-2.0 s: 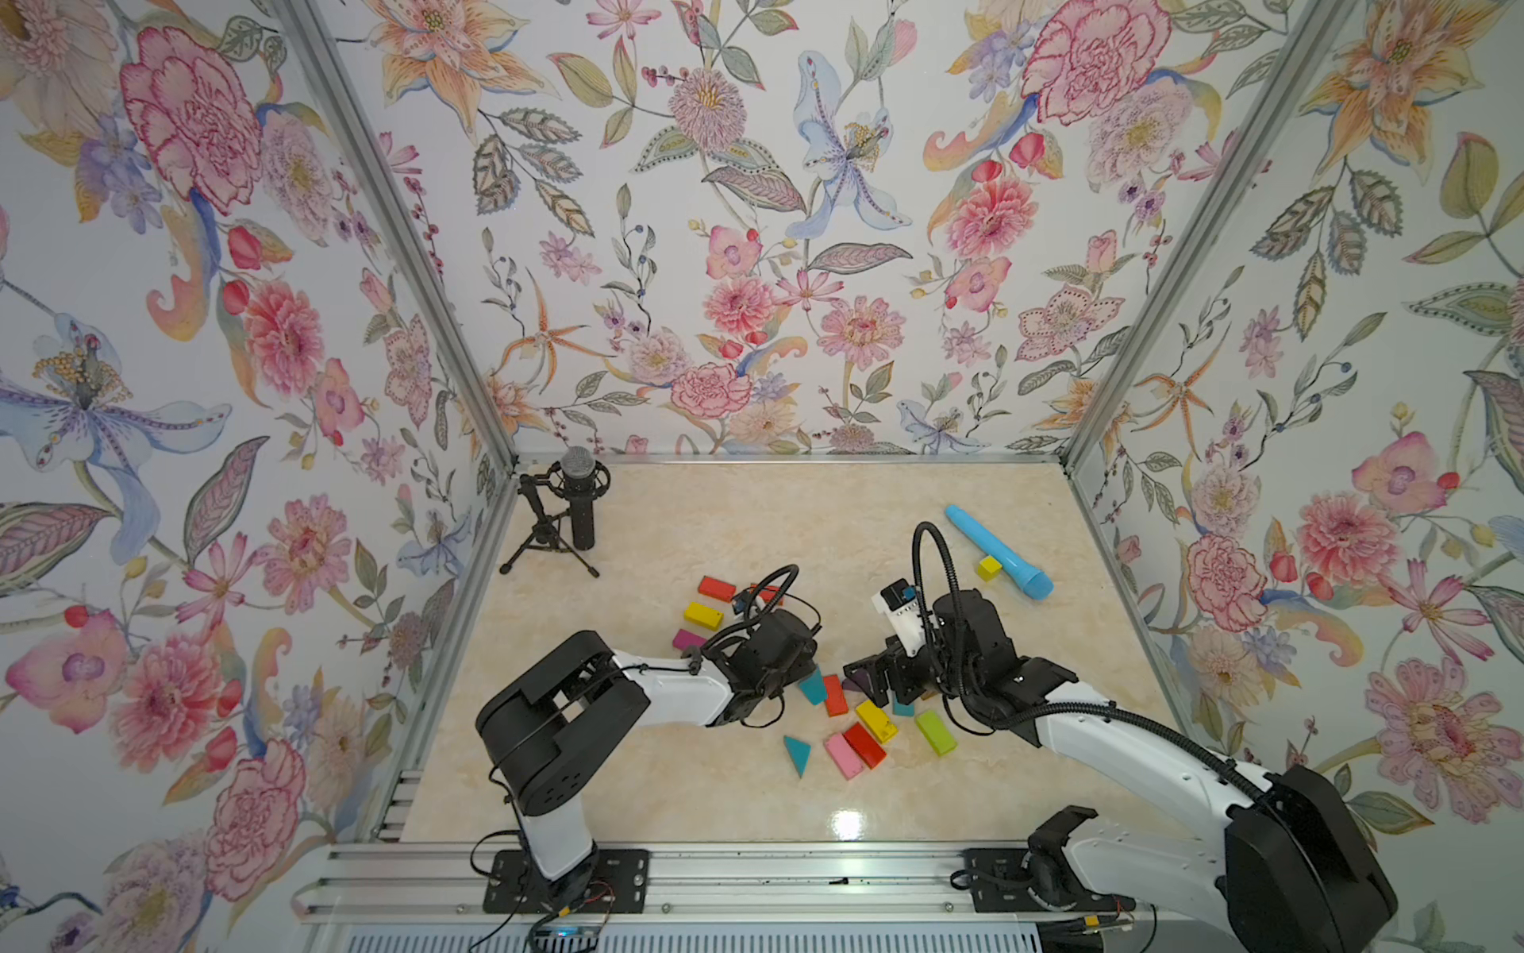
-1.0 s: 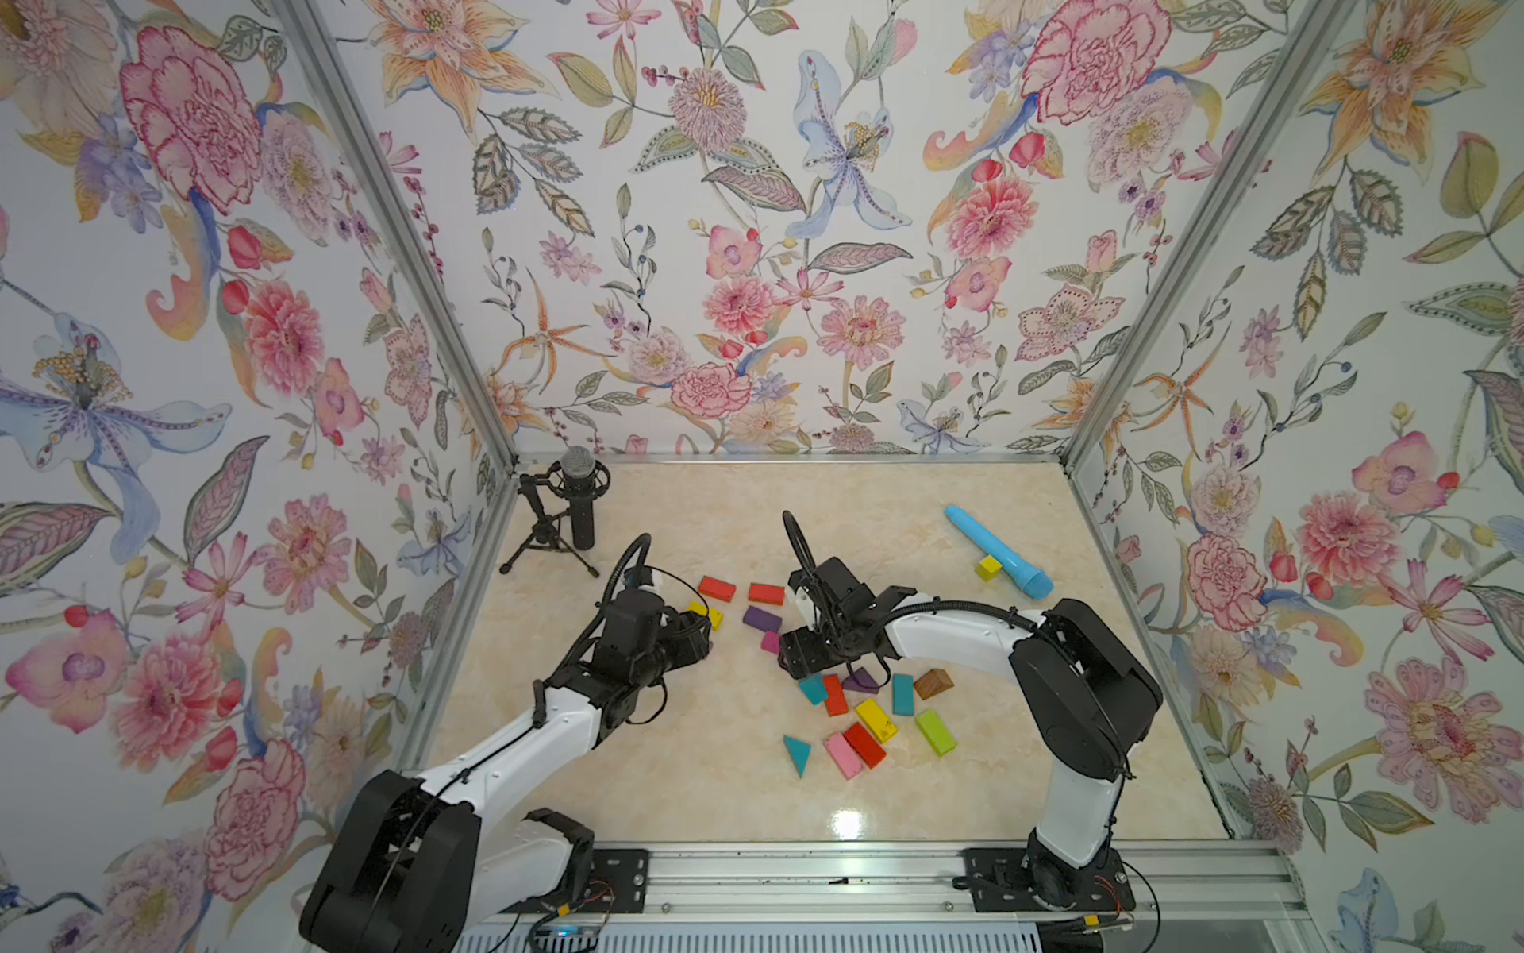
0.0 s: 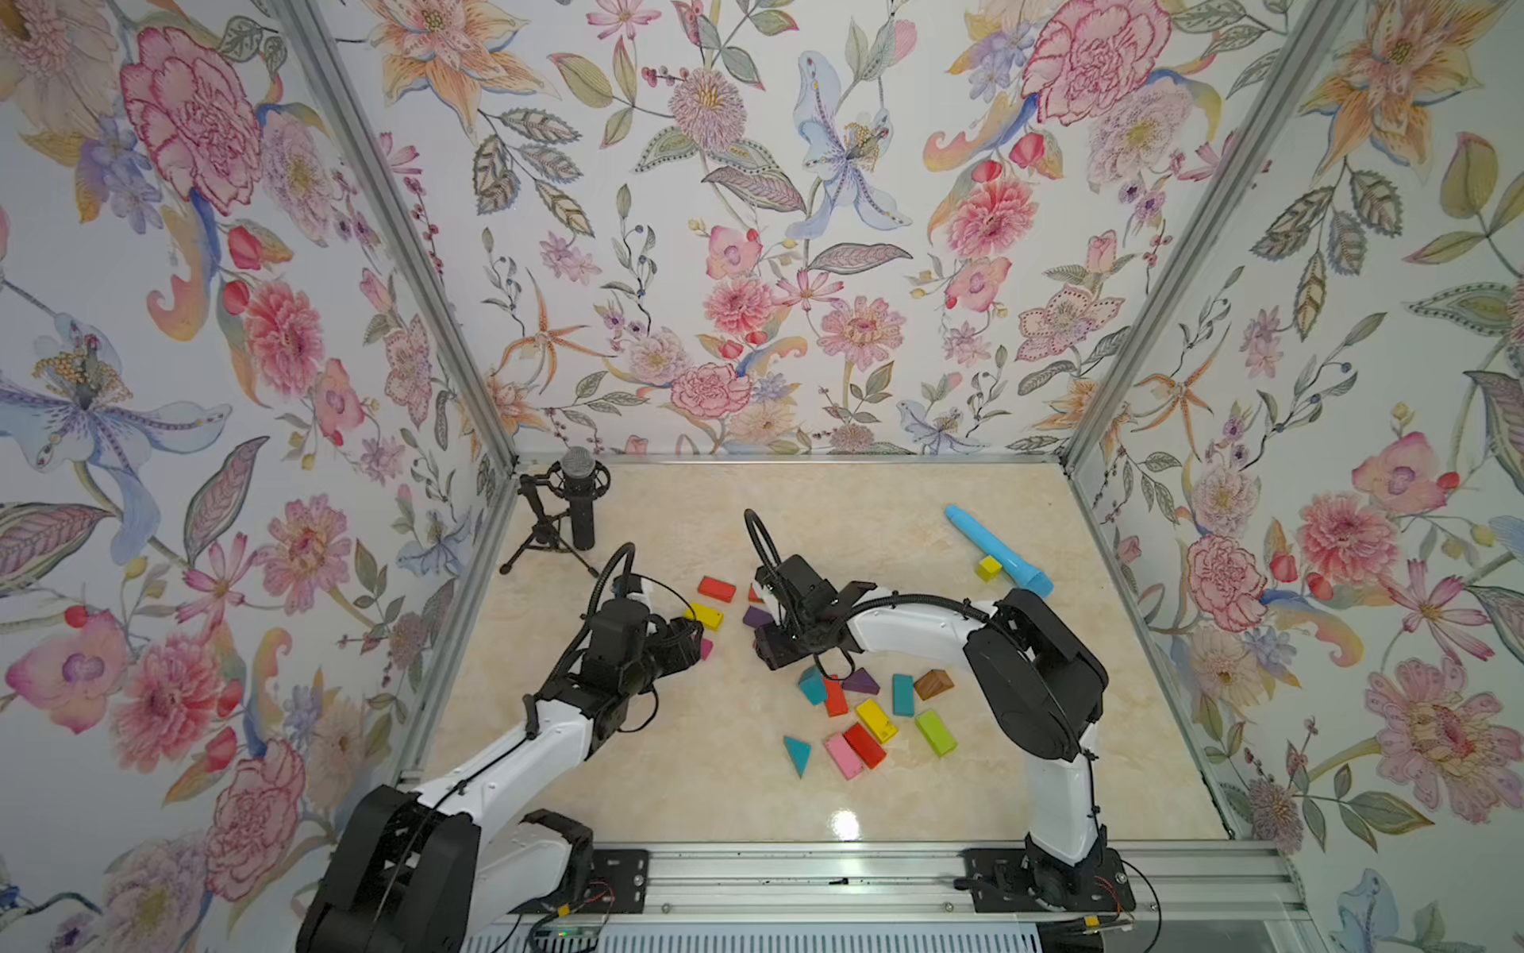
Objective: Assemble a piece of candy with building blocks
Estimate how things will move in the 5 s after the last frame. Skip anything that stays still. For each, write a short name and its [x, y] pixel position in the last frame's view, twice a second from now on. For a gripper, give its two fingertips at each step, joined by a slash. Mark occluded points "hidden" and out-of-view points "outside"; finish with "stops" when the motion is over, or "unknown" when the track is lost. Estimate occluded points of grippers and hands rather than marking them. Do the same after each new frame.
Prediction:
robot's left gripper: [672, 636]/[701, 626] [669, 639]/[698, 629] [667, 643]/[696, 633] [663, 641]/[693, 630] [662, 641]/[692, 630] [658, 643]/[687, 631] [654, 647]/[684, 635] [652, 652]/[683, 640] [652, 655]/[683, 643] [646, 664]/[685, 651] [643, 678]/[694, 663]
robot's right gripper: [758, 653]/[785, 641] [766, 662]/[795, 647] [770, 665]/[789, 655] [765, 652]/[780, 644] [762, 648]/[777, 635] [759, 641]/[774, 624] [765, 652]/[783, 631] [746, 679]/[766, 662] [754, 657]/[775, 643] [746, 660]/[773, 642] [732, 675]/[774, 643]

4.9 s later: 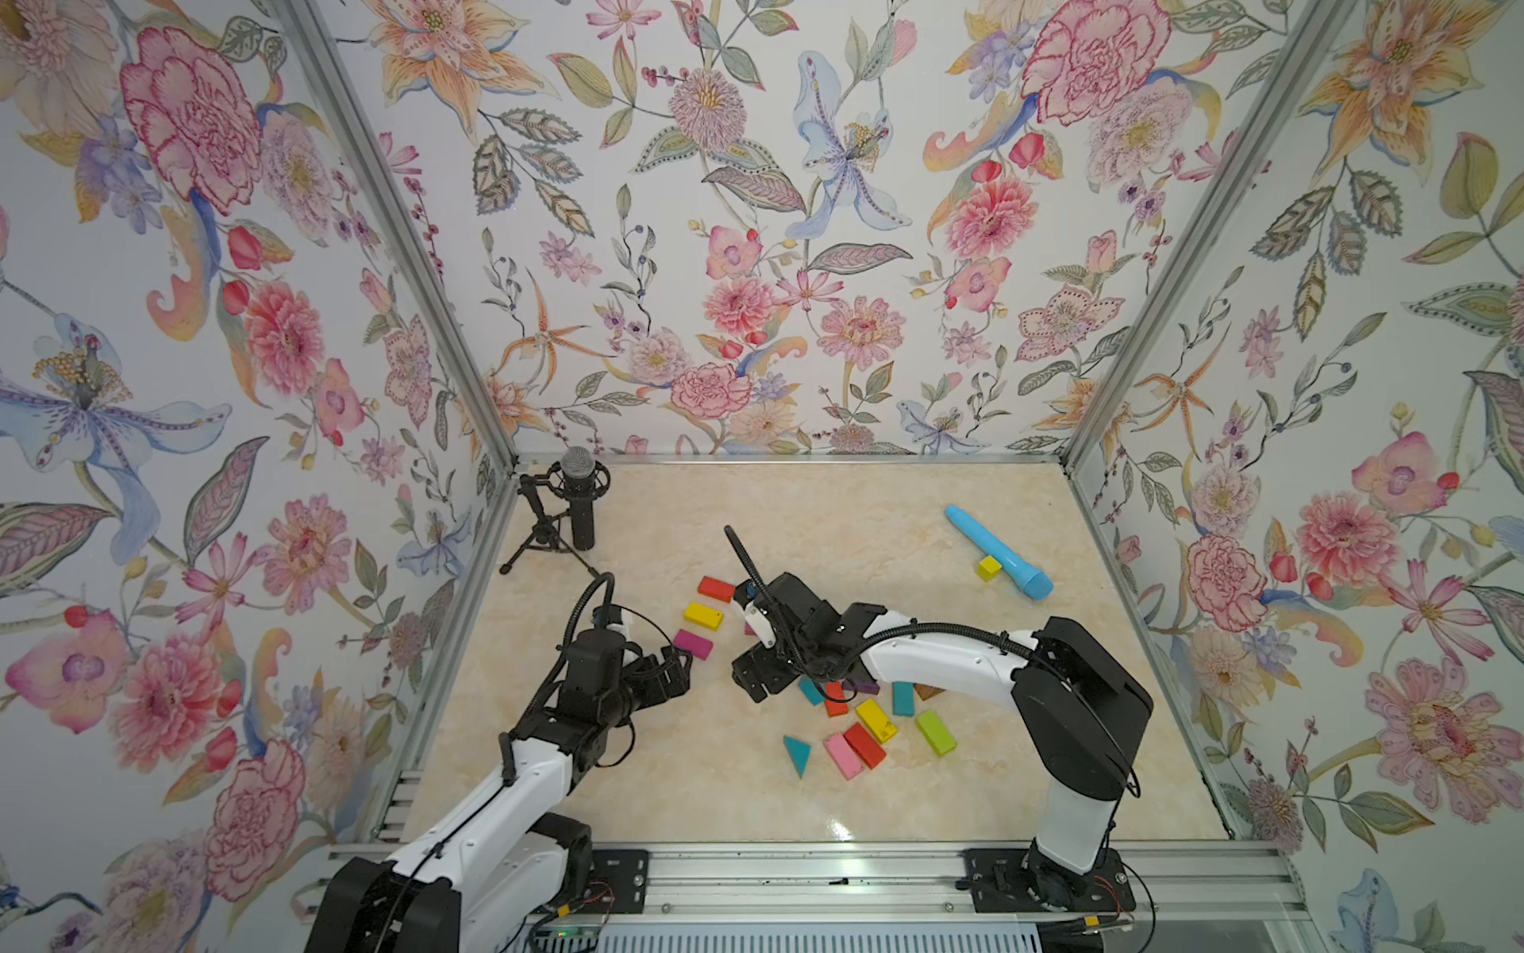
magenta rectangular block: [693, 643] [693, 643] [693, 643] hidden hidden hidden hidden hidden [719, 627] stops
robot's left gripper: [640, 671]/[690, 656] [662, 689]/[711, 675] [674, 669]/[721, 656] [679, 657]/[726, 644] [684, 650]/[730, 637] [696, 639]/[740, 625] [704, 660]/[747, 647] [719, 642]/[760, 628] [709, 647]/[751, 631] [665, 630]/[701, 605] [676, 593]/[707, 571]
robot's right gripper: [736, 677]/[777, 646] [728, 664]/[772, 633] [762, 668]/[809, 640] [761, 665]/[808, 638] [760, 662]/[808, 636] [776, 655]/[825, 631] [786, 650]/[835, 628] [796, 644]/[846, 624] [799, 646]/[849, 626] [803, 639]/[853, 621] [814, 634]/[864, 619]

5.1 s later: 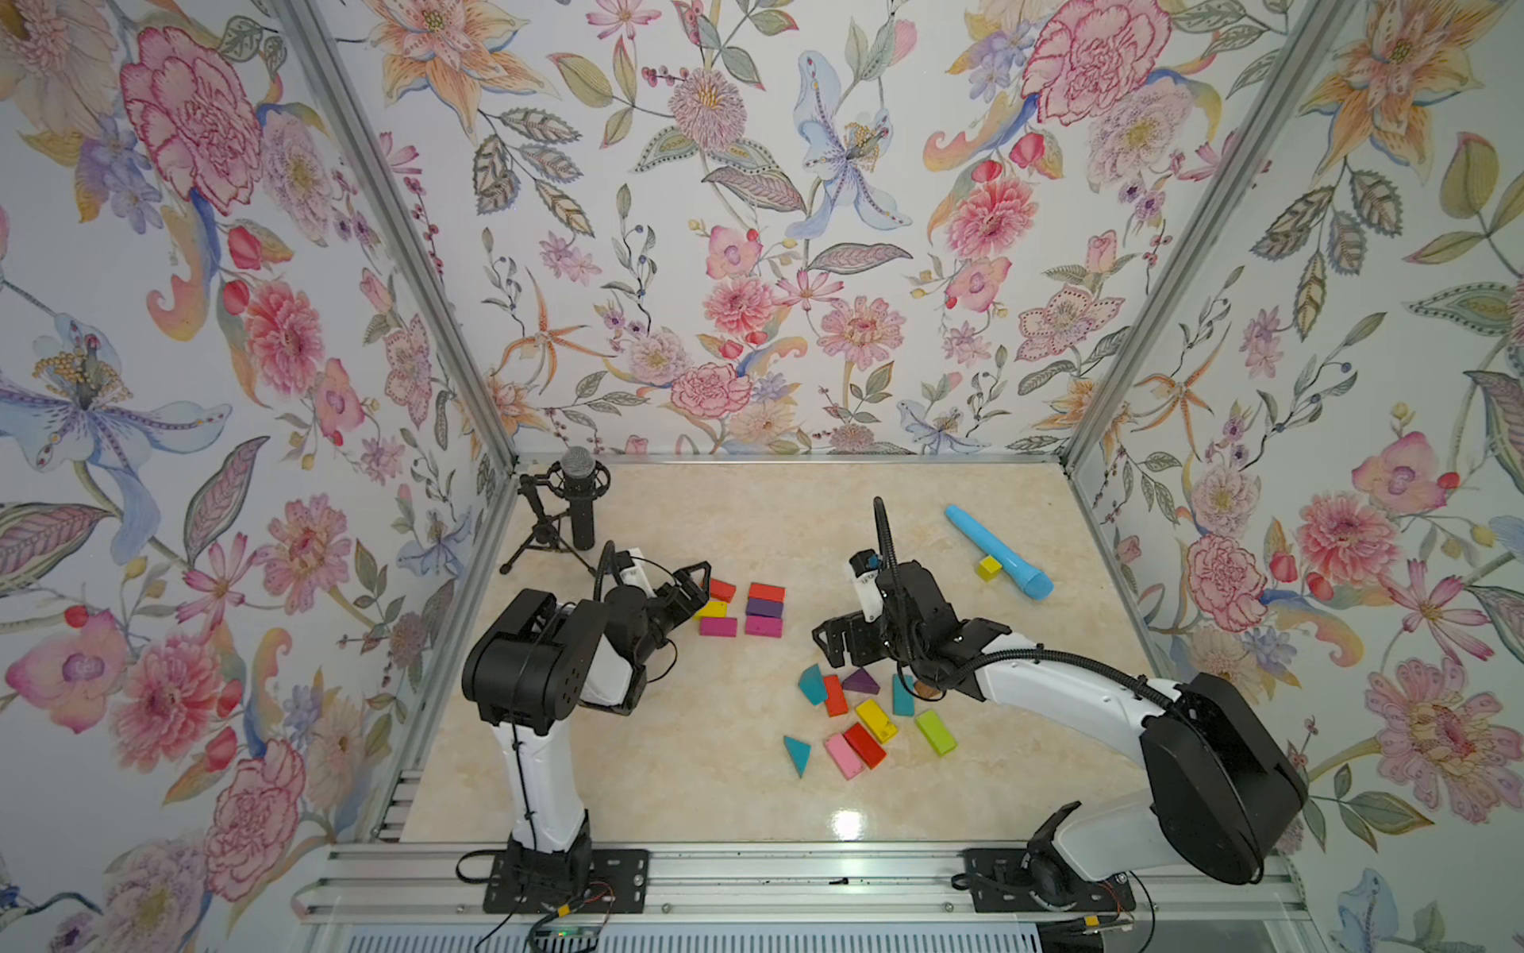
robot's left gripper: [678, 589]/[708, 566] [694, 581]/[726, 558] [703, 582]/[738, 558] [714, 583]/[748, 560] [708, 586]/[746, 563] [698, 640]/[746, 626] [720, 634]/[765, 619] [725, 630]/[768, 613] [729, 630]/[772, 612] [752, 648]/[796, 633] [756, 636]/[800, 619]

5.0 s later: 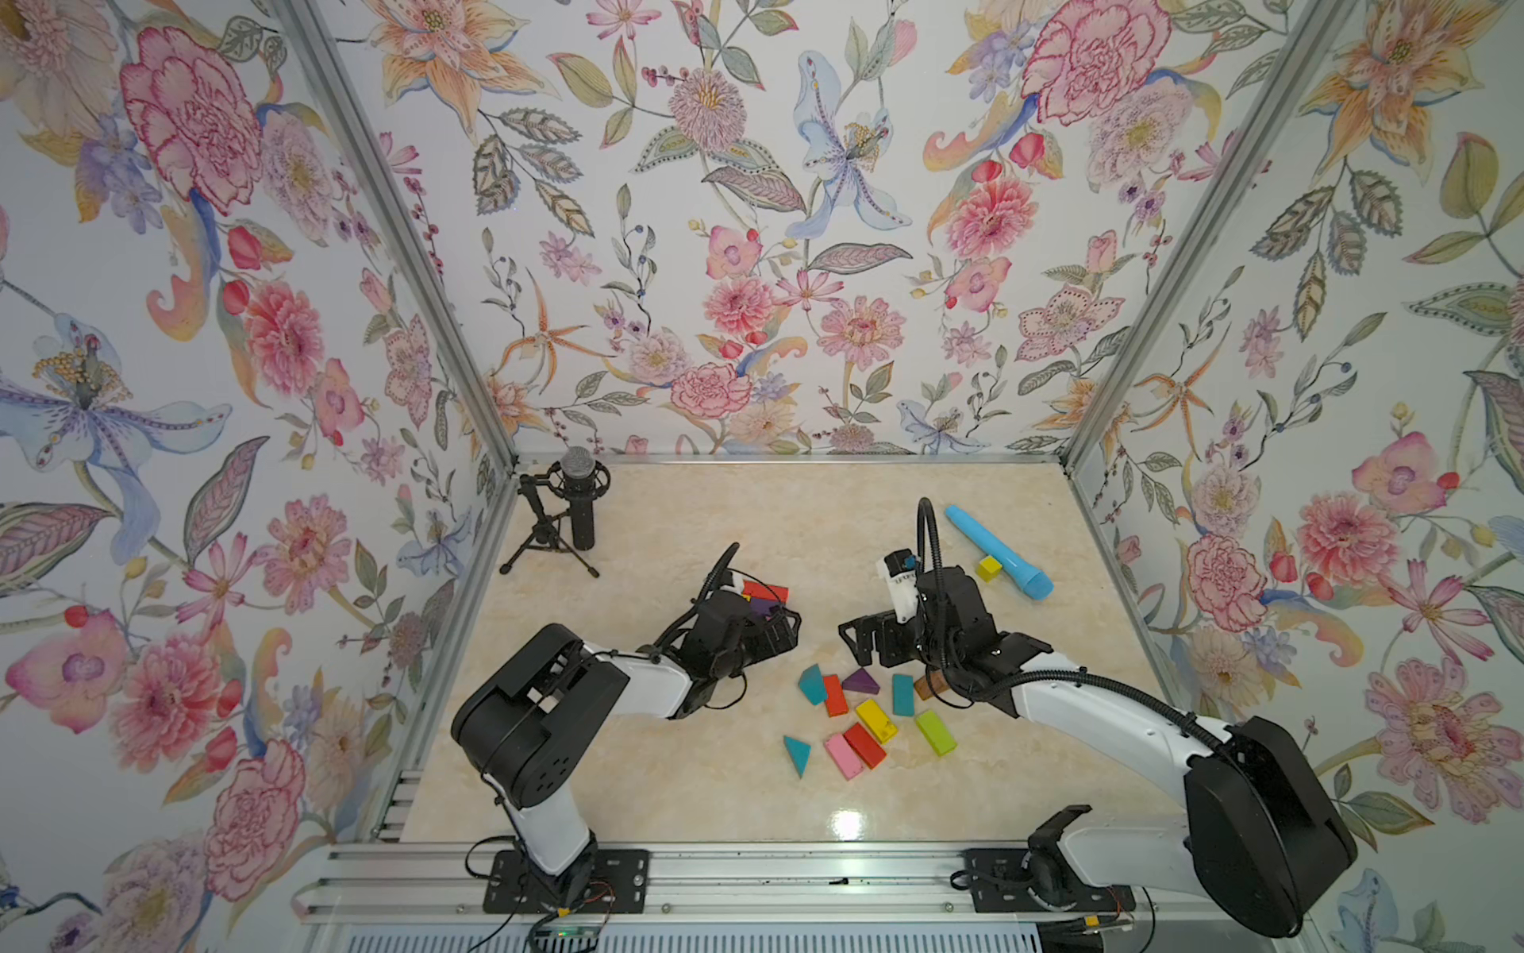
robot's left gripper: [756, 636]/[800, 619] [757, 634]/[801, 617] [756, 635]/[810, 637] [773, 726]/[825, 736] [785, 743]/[823, 750] [779, 739]/[804, 743] [712, 666]/[736, 663] [722, 653]/[745, 649] [720, 644]/[758, 637] [727, 665]/[766, 657] [746, 665]/[781, 656]
robot's right gripper: [840, 630]/[890, 616] [842, 630]/[891, 617] [861, 650]/[912, 638] [868, 684]/[919, 675] [878, 688]/[927, 681] [883, 683]/[932, 678] [868, 672]/[918, 665] [838, 668]/[887, 657] stops

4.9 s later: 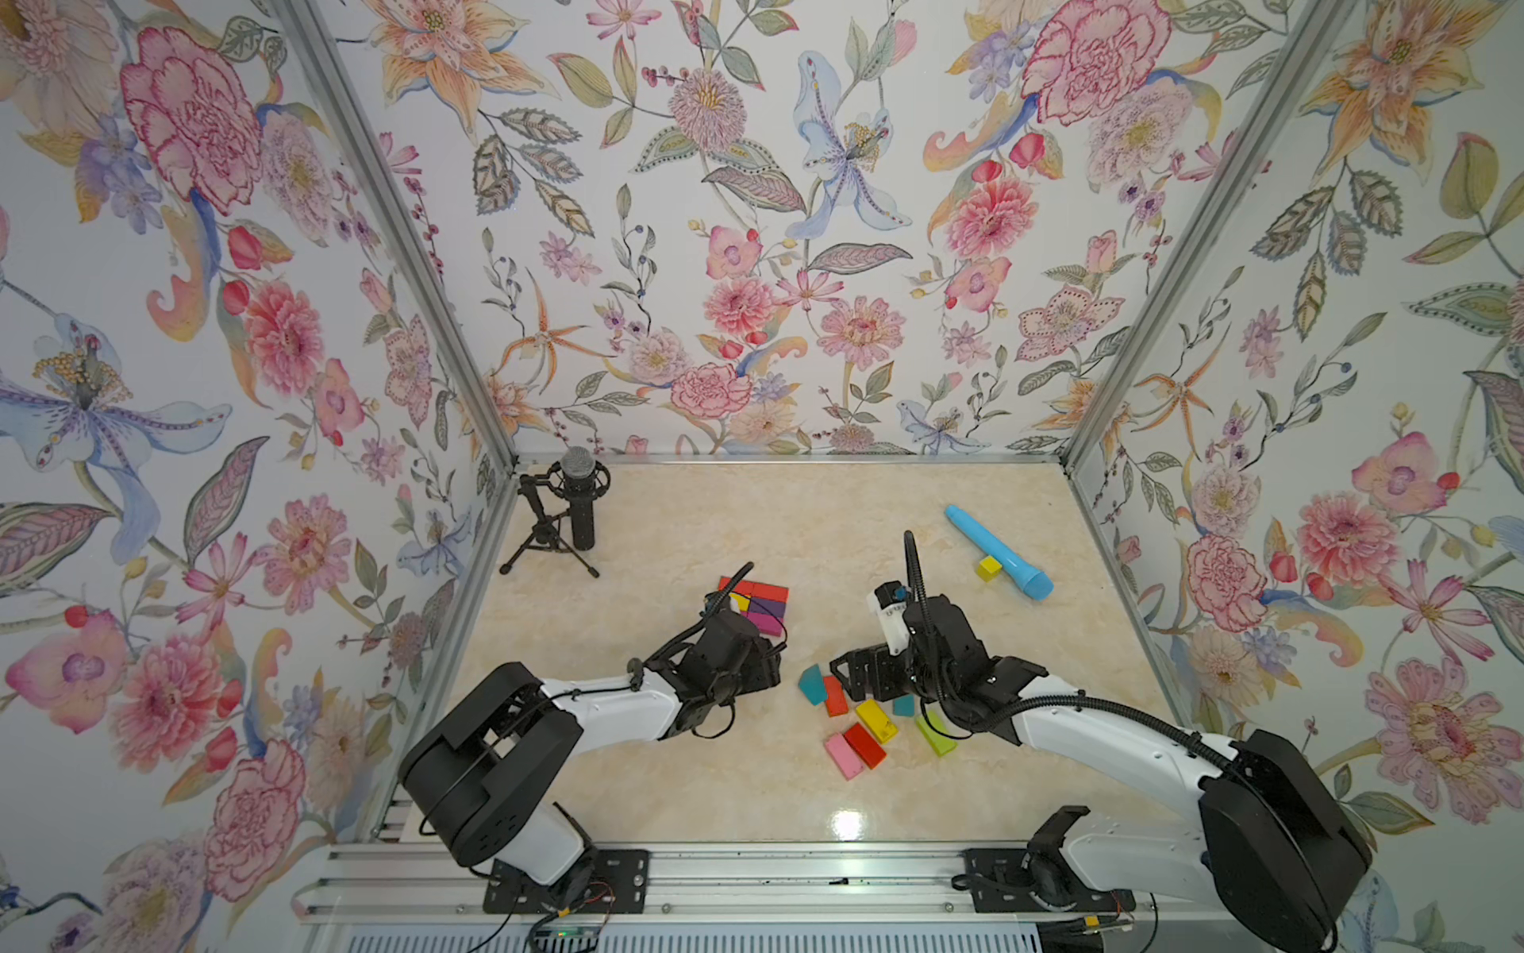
teal triangular block: [812, 686] [812, 686] [812, 686] [812, 686] [812, 686] hidden hidden hidden [771, 693] [789, 690] [793, 677]
robot's left gripper: [743, 665]/[780, 657] [740, 658]/[775, 648] [741, 652]/[775, 641] [721, 637]/[755, 625] [683, 656]/[733, 644] [672, 671]/[720, 660] [670, 681]/[718, 671] [666, 685]/[715, 675] [670, 693]/[717, 683] [706, 654]/[753, 670] [756, 625]/[799, 669]
robot's right gripper: [832, 666]/[880, 653] [829, 661]/[879, 649] [829, 662]/[878, 650] [847, 658]/[899, 640] [789, 653]/[839, 632] [786, 695]/[820, 675] [761, 712]/[792, 688] [778, 698]/[808, 672] [771, 705]/[784, 691] [792, 694]/[804, 693] [788, 670]/[795, 674]

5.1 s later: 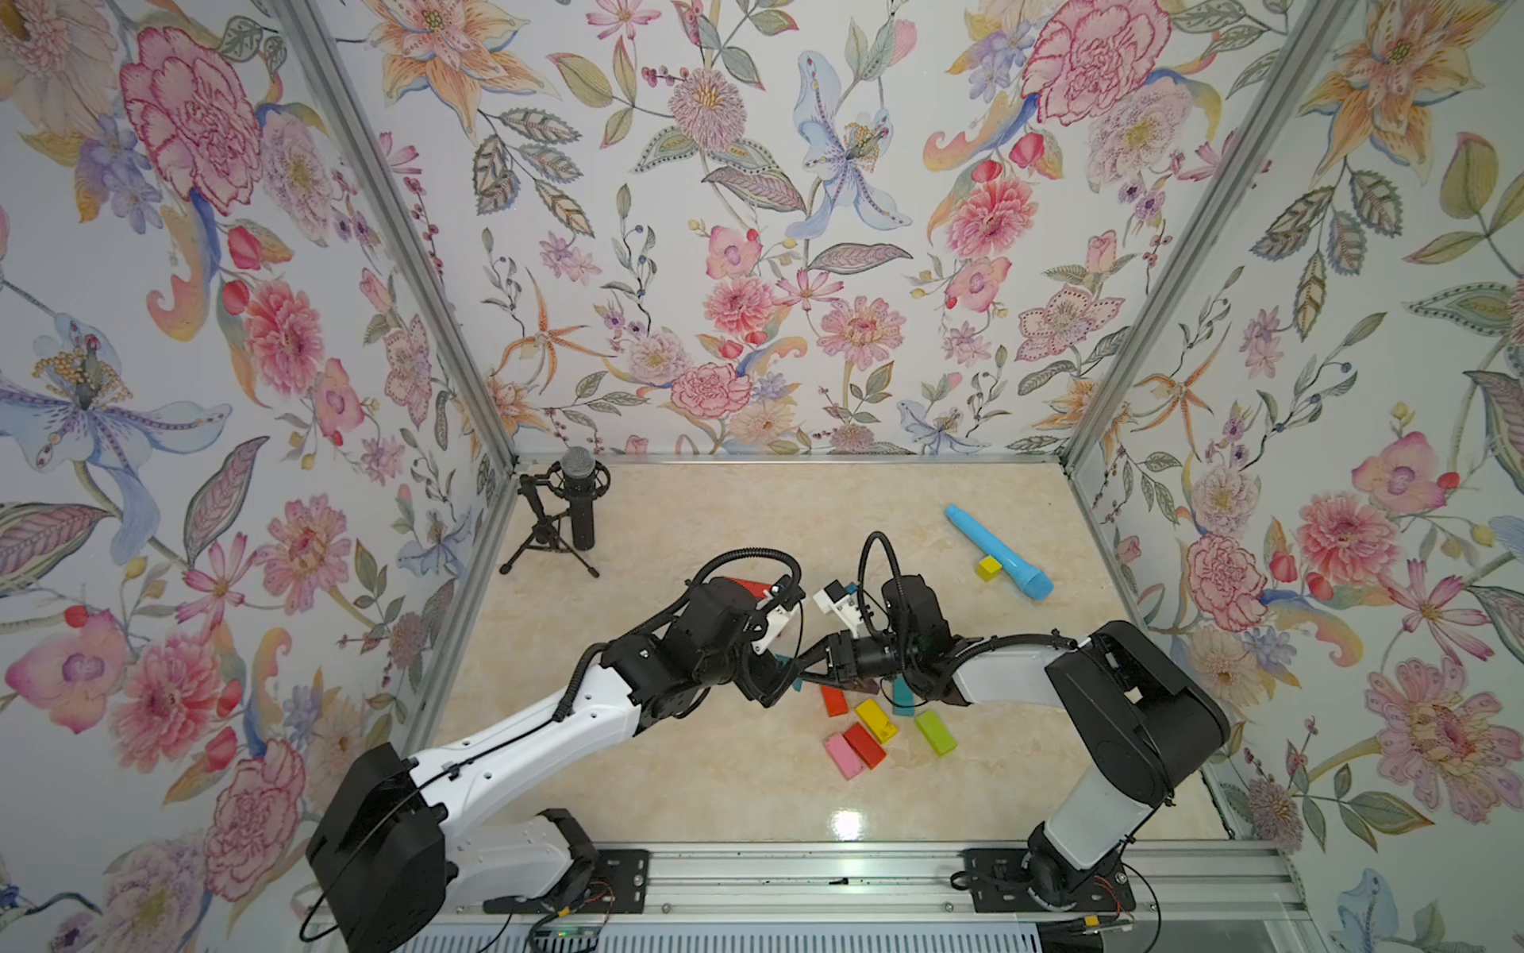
robot's left gripper: [765, 621]/[805, 667] [780, 626]/[808, 673] [790, 632]/[812, 674] [793, 640]/[812, 676] [792, 639]/[811, 675] [786, 582]/[813, 608] [758, 520]/[788, 532] [751, 538]/[780, 549] [752, 546]/[781, 557] [744, 547]/[786, 563] [732, 535]/[774, 544]
robot's right gripper: [788, 670]/[793, 673] [795, 659]/[797, 663] [795, 658]/[797, 663] [795, 657]/[797, 662] [794, 648]/[799, 662] [846, 618]/[875, 627] [863, 610]/[908, 613] [852, 604]/[900, 604] [853, 603]/[903, 603] [845, 590]/[896, 587] [817, 546]/[864, 545]

